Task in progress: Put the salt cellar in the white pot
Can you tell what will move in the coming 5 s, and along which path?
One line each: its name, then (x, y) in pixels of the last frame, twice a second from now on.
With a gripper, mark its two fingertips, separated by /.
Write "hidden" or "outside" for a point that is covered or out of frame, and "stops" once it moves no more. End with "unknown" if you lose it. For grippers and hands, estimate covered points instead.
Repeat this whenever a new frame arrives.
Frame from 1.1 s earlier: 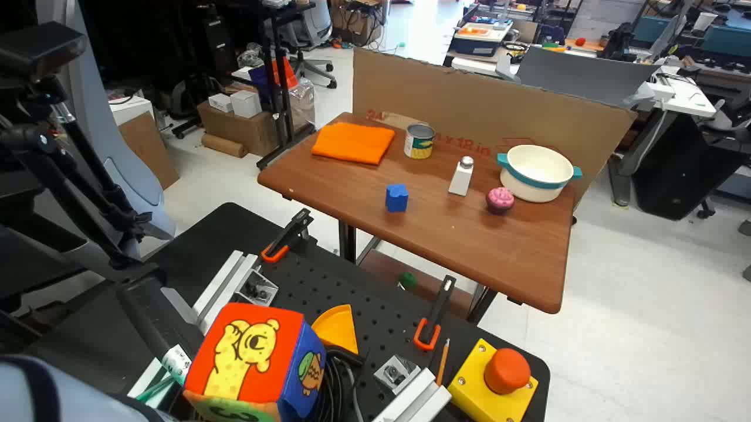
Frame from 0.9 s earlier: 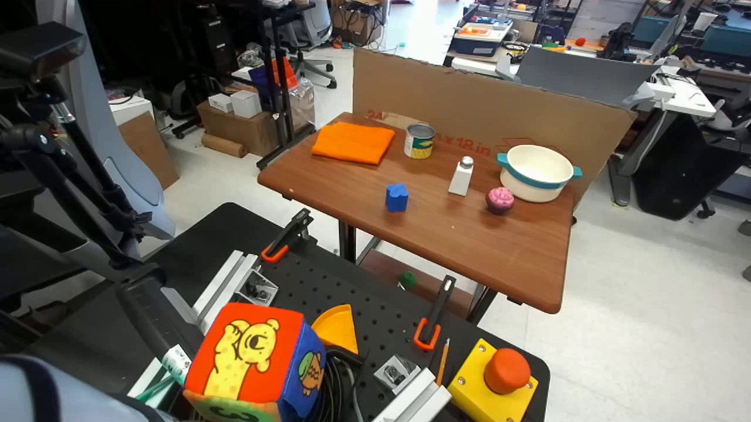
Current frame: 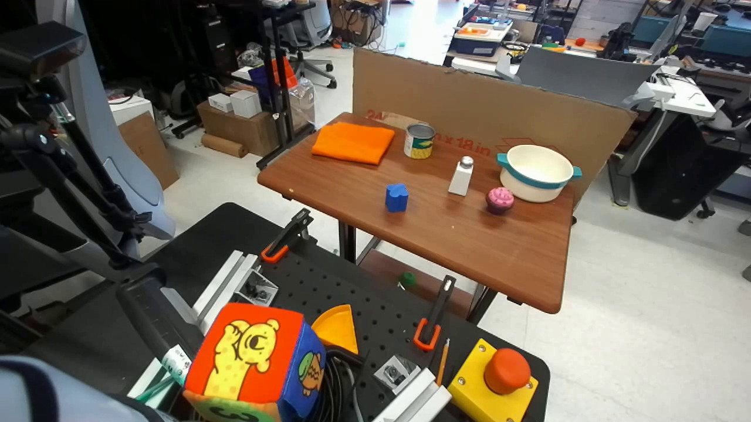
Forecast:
white salt cellar with silver cap: (461, 176) (461, 176) (461, 176) (461, 176) (461, 176) (461, 176) (461, 176) (458, 165) (470, 121) (511, 89) (545, 89)
gripper: outside outside (516, 63)/(454, 54) (507, 110)/(454, 100) (504, 146)/(456, 137) (501, 164)/(455, 157) (488, 173)/(446, 168) (467, 177)/(449, 175) (472, 121)/(455, 119) (527, 91)/(507, 86) (561, 90)/(541, 86)

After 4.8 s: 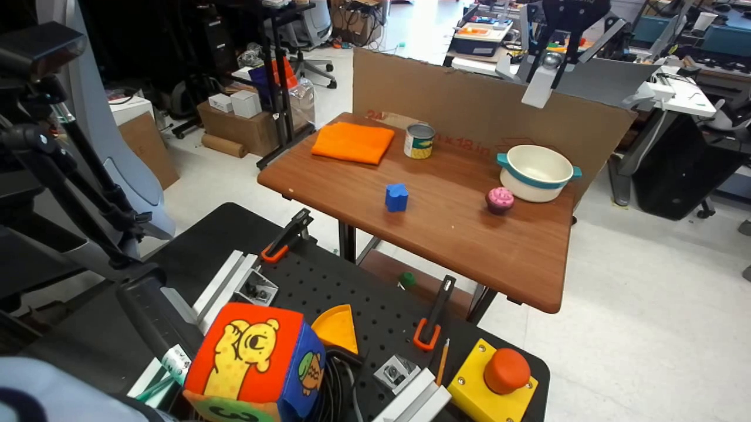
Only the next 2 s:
white salt cellar with silver cap: (541, 83) (551, 98) (546, 134) (541, 150) (538, 160)
gripper: (554, 89)/(533, 84) (564, 100)/(544, 95) (554, 141)/(536, 137) (551, 154)/(533, 150) (549, 162)/(528, 157)

